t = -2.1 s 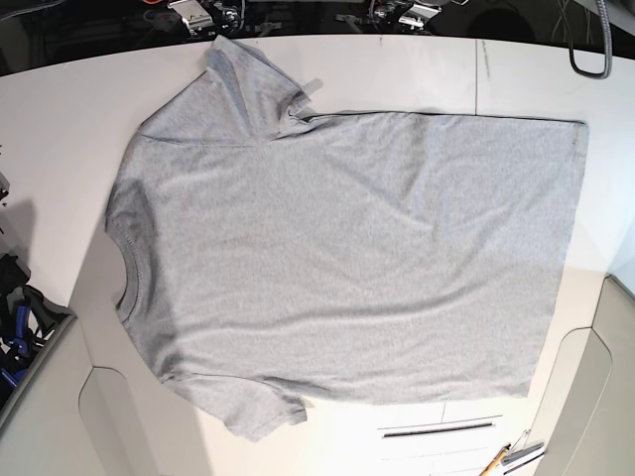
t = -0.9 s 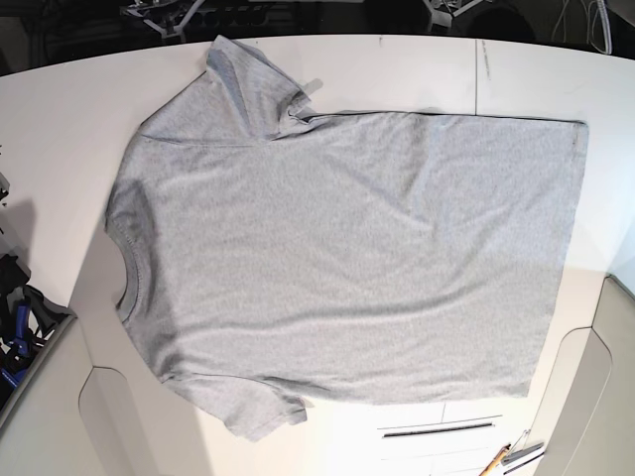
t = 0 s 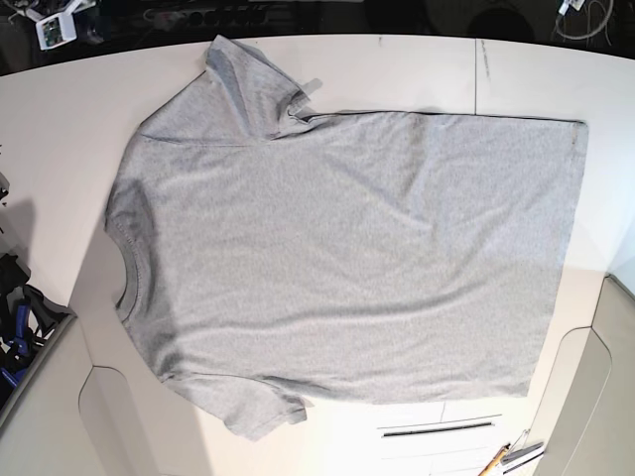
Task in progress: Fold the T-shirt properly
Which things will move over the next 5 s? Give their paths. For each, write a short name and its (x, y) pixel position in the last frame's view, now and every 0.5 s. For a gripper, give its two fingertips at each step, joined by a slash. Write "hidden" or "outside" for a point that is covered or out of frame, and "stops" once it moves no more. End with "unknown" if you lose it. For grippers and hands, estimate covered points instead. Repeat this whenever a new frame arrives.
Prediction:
grey T-shirt: (331, 247) (331, 247) (331, 247) (331, 247) (331, 247) (331, 247) (331, 247) (332, 234) (332, 210) stops
robot's left gripper: outside (513, 31)/(512, 30) (513, 49)/(511, 48) (520, 56)/(504, 42) (537, 86)/(518, 73) (627, 146)/(610, 149) (592, 119)/(585, 127) (571, 139)/(568, 142) (593, 120)/(593, 120) (617, 113)/(616, 113) (587, 154)/(586, 154)
robot's right gripper: (94, 36)/(94, 36) (79, 127)/(79, 127) (93, 150)/(68, 137) (139, 161)/(119, 147) (155, 140)/(153, 139) (156, 137)/(154, 136) (156, 137)/(154, 136) (156, 138)/(154, 137) (129, 107)/(128, 107) (104, 123)/(103, 123) (133, 183)/(132, 183)

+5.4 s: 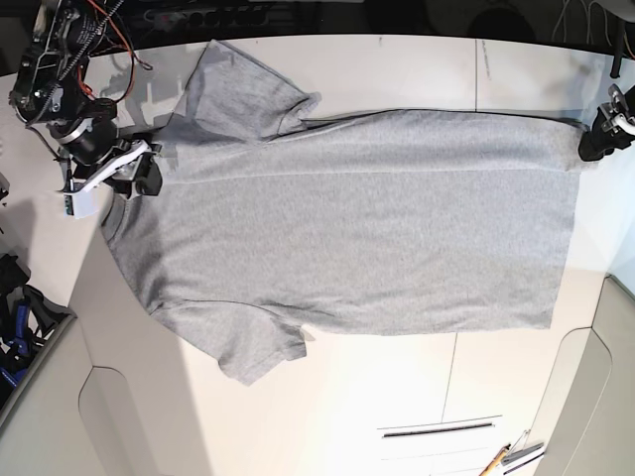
grey T-shirt: (332, 214) (332, 215) (332, 216) (332, 216) (334, 226) stops
robot's left gripper: (593, 157)/(582, 158) (624, 167)/(614, 170) (624, 168)/(614, 171) (624, 168)/(614, 171) (624, 167)/(614, 171) (624, 167)/(614, 171) (616, 149)/(606, 152) (597, 128)/(585, 129) (567, 163)/(561, 162) (593, 184)/(582, 181) (589, 184)/(576, 180)
robot's right gripper: (145, 190)/(124, 188) (127, 114)/(106, 113) (205, 73)/(186, 73) (228, 83)/(227, 83) (218, 184)/(217, 185) (217, 272)/(193, 276) (204, 230)/(175, 237) (193, 189)/(165, 194) (173, 200)/(172, 200) stops

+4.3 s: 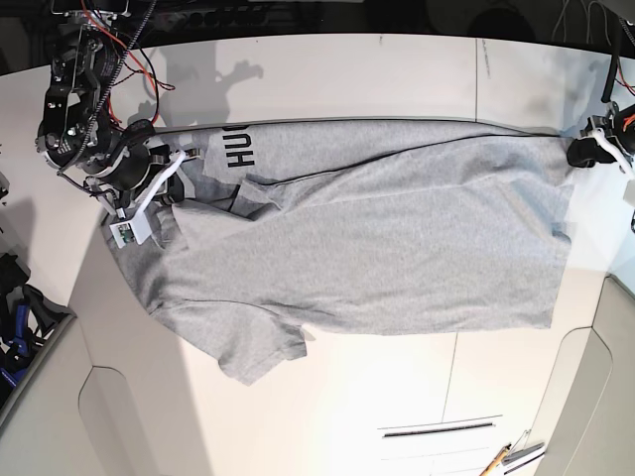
grey T-shirt: (332, 230) (332, 229) (332, 227) (332, 226) (332, 202) (332, 177) (331, 163) stops
robot's left gripper: (573, 164)/(567, 163) (596, 176)/(582, 172) (553, 166)/(552, 166) (552, 143)/(551, 143) (553, 90)/(552, 90) (561, 80)/(560, 80) (601, 117)/(588, 115) (601, 117)/(588, 115) (601, 119)/(589, 117) (630, 209)/(610, 207) (575, 267)/(555, 272)
robot's right gripper: (170, 199)/(169, 199) (170, 199)/(169, 199) (168, 198)/(167, 198) (174, 142)/(172, 143) (161, 98)/(160, 98) (156, 91)/(155, 91) (129, 171)/(125, 172) (106, 270)/(75, 269) (151, 242)/(133, 240) (144, 238)/(142, 238) (144, 238)/(142, 238)

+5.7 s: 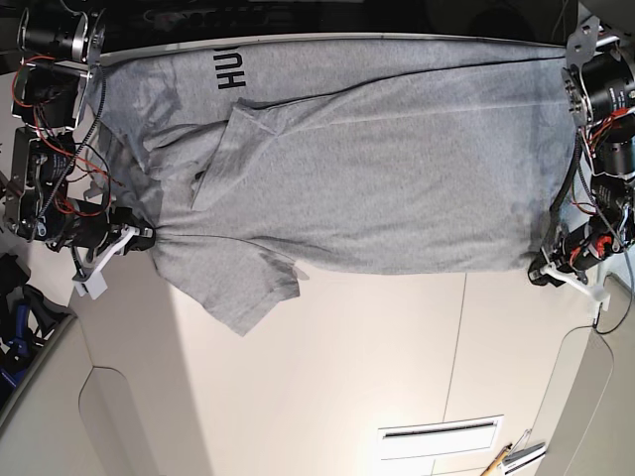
grey T-shirt: (332, 163) (334, 165) (330, 124) (330, 120) (329, 119) (329, 119) (331, 118) (336, 113) stops
robot's left gripper: (530, 278)/(524, 280) (550, 289)/(548, 289) (587, 211)/(586, 211) (590, 184)/(575, 185) (594, 206)/(578, 205) (592, 206)/(576, 204) (582, 201)/(566, 200) (582, 201)/(566, 200) (583, 200)/(567, 199) (624, 150)/(607, 152) (606, 122)/(590, 128)
robot's right gripper: (144, 238)/(142, 238) (135, 258)/(133, 258) (110, 184)/(108, 185) (112, 166)/(87, 170) (100, 252)/(74, 255) (211, 228)/(185, 231) (211, 231)/(210, 232) (227, 124)/(226, 125) (245, 99)/(215, 118) (202, 167)/(168, 183) (193, 176)/(158, 192)

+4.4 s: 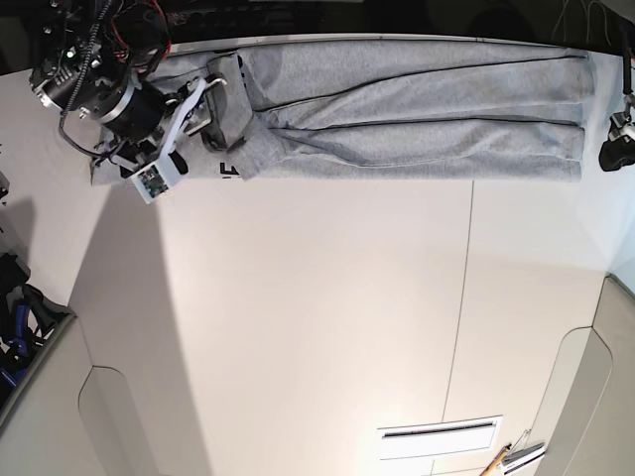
grey T-shirt: (336, 112) (336, 112) (336, 112) (336, 112) (336, 112) (329, 112) (307, 113) (283, 113) (275, 113) (267, 112) (267, 112)
robot's left gripper: (613, 165)/(598, 166) (611, 119)/(594, 125) (578, 128)/(563, 131) (573, 123)/(557, 127) (564, 122)/(552, 125) (548, 139)/(547, 139) (488, 153)/(487, 153) (359, 140)/(358, 138) (311, 134)/(310, 133) (315, 141)/(305, 128) (315, 141)/(306, 127)
robot's right gripper: (211, 153)/(178, 171) (192, 176)/(157, 191) (193, 178)/(158, 193) (193, 178)/(158, 193) (193, 179)/(158, 195) (159, 187)/(123, 197) (67, 166)/(35, 164) (72, 149)/(43, 146) (76, 151)/(47, 148) (76, 152)/(47, 148) (90, 147)/(58, 143)

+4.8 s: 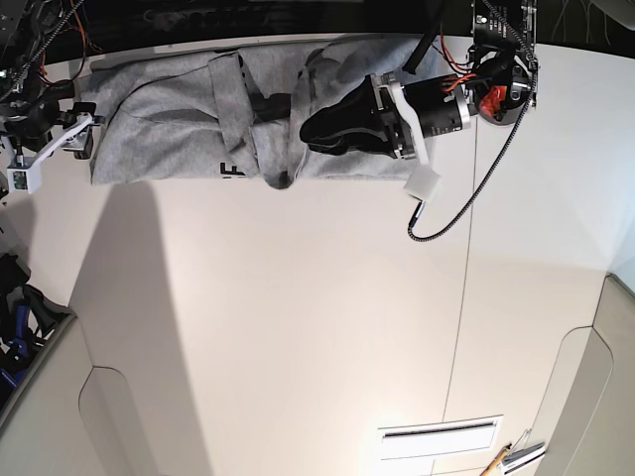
grey T-shirt: (266, 112) (269, 112) (271, 112) (289, 120) (341, 120) (362, 116) (369, 112) (372, 110) (371, 110) (370, 109) (381, 112)
robot's left gripper: (315, 141)/(306, 127) (315, 141)/(306, 127) (328, 150)/(318, 135) (461, 122)/(456, 120) (444, 120)/(439, 119) (444, 120)/(439, 119) (444, 120)/(439, 119) (446, 120)/(441, 119) (514, 144)/(511, 143) (417, 81)/(416, 80) (436, 108)/(435, 108)
robot's right gripper: (78, 155)/(46, 152) (127, 140)/(100, 136) (134, 131)/(126, 130) (149, 170)/(147, 170) (309, 163)/(308, 165) (407, 152)/(405, 154) (420, 125)/(418, 128) (452, 108)/(439, 126) (386, 212)/(386, 212) (342, 209)/(342, 209) (308, 168)/(308, 168)

